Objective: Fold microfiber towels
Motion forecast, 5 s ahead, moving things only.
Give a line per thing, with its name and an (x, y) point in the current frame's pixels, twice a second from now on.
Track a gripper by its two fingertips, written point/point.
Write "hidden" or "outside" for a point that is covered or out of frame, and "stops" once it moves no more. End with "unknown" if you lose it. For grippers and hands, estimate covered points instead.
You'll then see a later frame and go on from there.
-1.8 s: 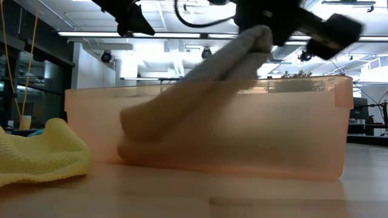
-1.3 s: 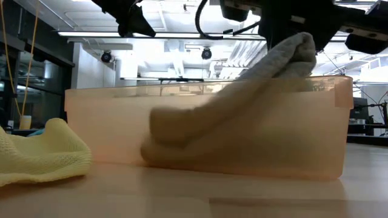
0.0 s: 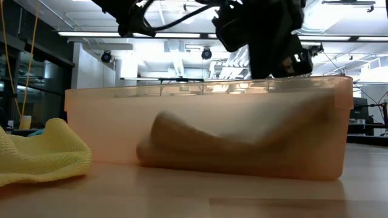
translucent orange plastic bin: (212, 127) (212, 127) (221, 127) stops
robot's left gripper: (155, 36)/(155, 36) (155, 35)/(155, 35) (155, 35)/(155, 35) (155, 35)/(155, 35) (163, 71)/(163, 71) (135, 95)/(137, 94) (101, 113)/(109, 113) (105, 115)/(113, 116) (101, 120)/(108, 123) (97, 129)/(103, 131) (128, 102)/(128, 102)
robot's right gripper: (259, 80)/(260, 82) (291, 97)/(291, 98) (283, 116)/(283, 116) (254, 82)/(254, 82) (245, 81)/(245, 81) (240, 83)/(240, 83) (235, 80)/(235, 80) (235, 80)/(235, 80) (235, 80)/(235, 80) (235, 80)/(235, 80) (227, 68)/(227, 68)

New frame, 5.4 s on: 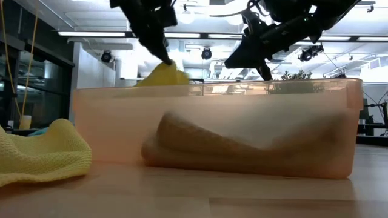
yellow microfiber towel: (161, 99) (172, 99) (182, 100) (185, 99) (185, 99) (186, 98) (187, 98) (187, 99) (187, 99) hidden hidden
robot's left gripper: (168, 66)/(168, 66) (163, 96)/(163, 96) (192, 67)/(192, 67) (197, 59)/(197, 59) (197, 59)/(197, 59) (197, 59)/(197, 59) (197, 59)/(197, 59) (197, 59)/(197, 59) (191, 63)/(191, 63) (174, 101)/(177, 98) (166, 123)/(169, 120)
robot's right gripper: (225, 64)/(226, 67) (225, 79)/(228, 88) (214, 99)/(222, 106) (212, 95)/(219, 97) (204, 99)/(209, 101) (205, 101)/(210, 102) (202, 107)/(207, 107) (203, 106)/(205, 107) (209, 86)/(209, 86) (241, 91)/(241, 91) (242, 92)/(242, 92)

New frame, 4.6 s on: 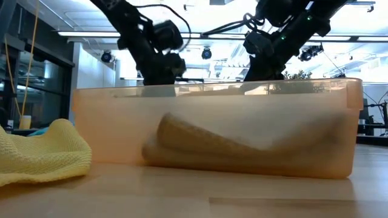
yellow microfiber towel: hidden hidden hidden hidden hidden (185, 88) (189, 82) (187, 89) (179, 100) (180, 101) (184, 96)
robot's left gripper: (173, 112)/(176, 109) (165, 127)/(168, 124) (166, 140)/(167, 137) (171, 139)/(172, 137) (171, 97)/(171, 97) (155, 50)/(155, 50) (154, 45)/(154, 45) (144, 53)/(144, 53) (96, 66)/(96, 66) (126, 74)/(126, 74) (153, 35)/(153, 35)
robot's right gripper: (241, 91)/(241, 91) (242, 92)/(242, 92) (242, 92)/(242, 92) (242, 92)/(242, 92) (239, 83)/(239, 83) (235, 62)/(235, 62) (232, 42)/(232, 42) (236, 56)/(236, 56) (257, 69)/(257, 69) (238, 74)/(238, 74) (237, 34)/(237, 34)

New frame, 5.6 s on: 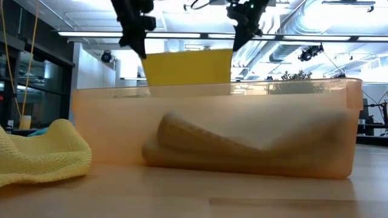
yellow microfiber towel: (190, 91) (180, 102) (178, 111) (177, 120) hidden hidden hidden hidden hidden hidden hidden
robot's left gripper: (144, 58)/(144, 58) (115, 67)/(115, 67) (110, 77)/(110, 77) (119, 90)/(119, 90) (129, 114)/(129, 114) (130, 117)/(130, 117) (131, 121)/(131, 121) (131, 126)/(131, 126) (132, 124)/(132, 124) (133, 123)/(133, 123) (130, 114)/(134, 116)
robot's right gripper: (235, 51)/(235, 51) (247, 74)/(247, 74) (256, 84)/(256, 84) (230, 92)/(230, 92) (226, 111)/(226, 111) (227, 115)/(227, 115) (226, 120)/(226, 120) (225, 118)/(225, 118) (223, 117)/(228, 118) (219, 117)/(232, 119) (219, 118)/(232, 119)

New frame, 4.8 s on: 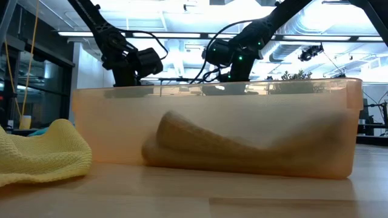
robot's left gripper: (134, 121)/(136, 123) (127, 92)/(132, 94) (152, 99)/(153, 97) (134, 111)/(134, 111) (119, 121)/(113, 123) (114, 141)/(108, 143) (114, 141)/(110, 143) (114, 141)/(110, 143) (107, 142)/(107, 142) (115, 113)/(115, 113) (123, 128)/(123, 128)
robot's right gripper: (219, 117)/(232, 119) (219, 112)/(231, 113) (206, 105)/(210, 111) (233, 114)/(233, 117) (257, 111)/(255, 114) (228, 102)/(228, 107) (221, 130)/(218, 129) (229, 144)/(226, 143) (234, 141)/(234, 141) (233, 115)/(233, 115) (229, 120)/(229, 120)

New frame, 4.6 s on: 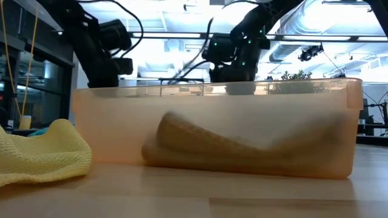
robot's left gripper: (119, 114)/(119, 114) (124, 129)/(124, 129) (125, 128)/(125, 128) (131, 124)/(132, 124) (146, 100)/(148, 100) (136, 118)/(135, 118) (127, 137)/(125, 138) (133, 140)/(132, 140) (134, 131)/(133, 131) (136, 109)/(136, 107) (118, 128)/(120, 126)
robot's right gripper: (233, 119)/(233, 119) (229, 120)/(229, 120) (228, 120)/(231, 121) (226, 120)/(236, 121) (223, 107)/(227, 110) (215, 118)/(219, 124) (214, 127)/(219, 130) (239, 142)/(241, 141) (244, 124)/(246, 124) (246, 119)/(255, 128) (245, 130)/(257, 140)

